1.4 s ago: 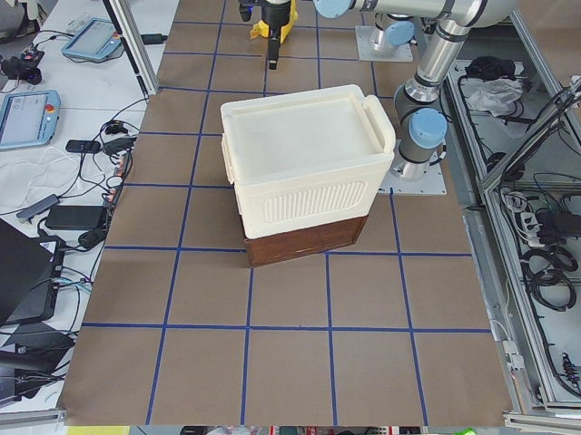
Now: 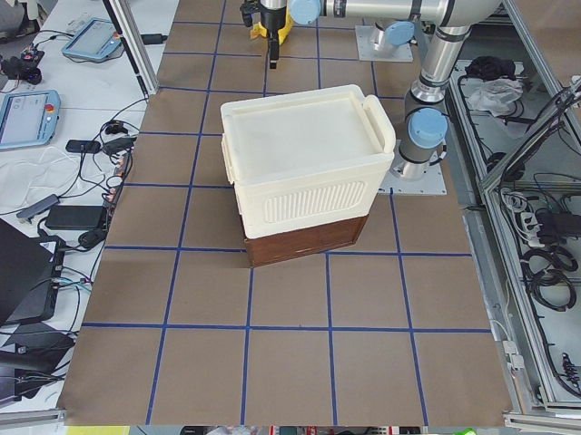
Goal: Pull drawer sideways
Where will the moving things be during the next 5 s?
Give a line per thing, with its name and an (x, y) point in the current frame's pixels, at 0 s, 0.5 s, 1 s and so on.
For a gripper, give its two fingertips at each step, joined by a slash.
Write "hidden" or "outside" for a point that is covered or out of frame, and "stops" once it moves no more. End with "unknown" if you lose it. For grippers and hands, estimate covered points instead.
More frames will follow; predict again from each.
black robot gripper: (273, 68)/(274, 62) (275, 88)/(275, 82) (277, 109)/(277, 103) (278, 129)/(278, 122) (278, 145)/(278, 139) (277, 150)/(277, 144) (275, 156)/(275, 149) (274, 160)/(274, 154) stops

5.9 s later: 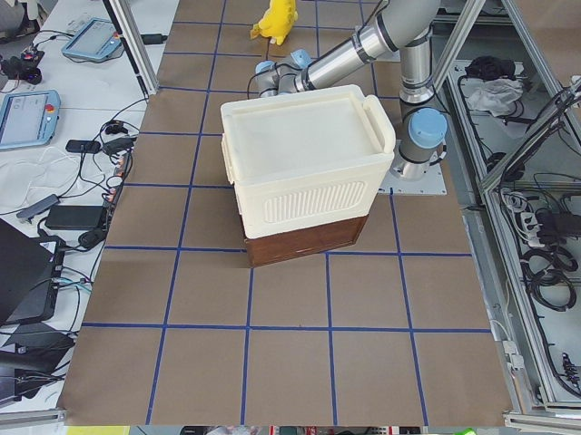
black robot gripper: (274, 160)/(274, 156) (274, 159)/(274, 156) (274, 159)/(274, 157) (274, 159)/(274, 157) (274, 159)/(274, 157) (274, 159)/(274, 157) (274, 159)/(274, 157) (274, 158)/(274, 156) (272, 155)/(272, 153) (270, 151)/(270, 149) (270, 145)/(270, 144)

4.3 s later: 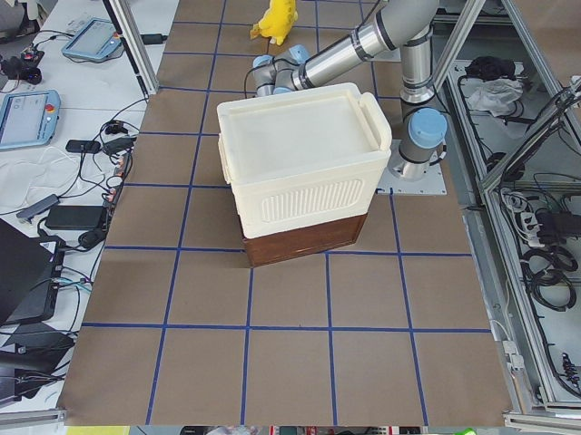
black robot gripper: (271, 153)/(271, 151) (270, 148)/(270, 146) (270, 143)/(270, 141) (270, 137)/(270, 135) (269, 132)/(269, 129) (269, 130)/(269, 125) (266, 125)/(266, 118) (260, 108)/(260, 101) (257, 90)/(258, 84) (265, 70)/(266, 63) (269, 59)/(270, 52)

